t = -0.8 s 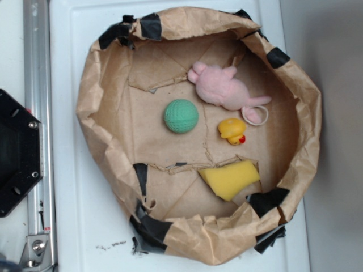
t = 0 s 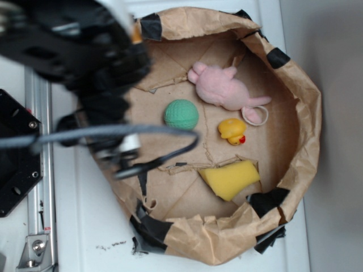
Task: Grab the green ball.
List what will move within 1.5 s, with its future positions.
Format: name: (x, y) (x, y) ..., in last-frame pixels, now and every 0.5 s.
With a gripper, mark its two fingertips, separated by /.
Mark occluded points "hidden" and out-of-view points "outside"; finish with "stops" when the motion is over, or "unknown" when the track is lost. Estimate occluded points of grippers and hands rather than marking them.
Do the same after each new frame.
robot's right gripper: (102, 62)/(118, 128) (170, 82)/(190, 134) (178, 90)/(190, 133) (176, 99)/(184, 132)

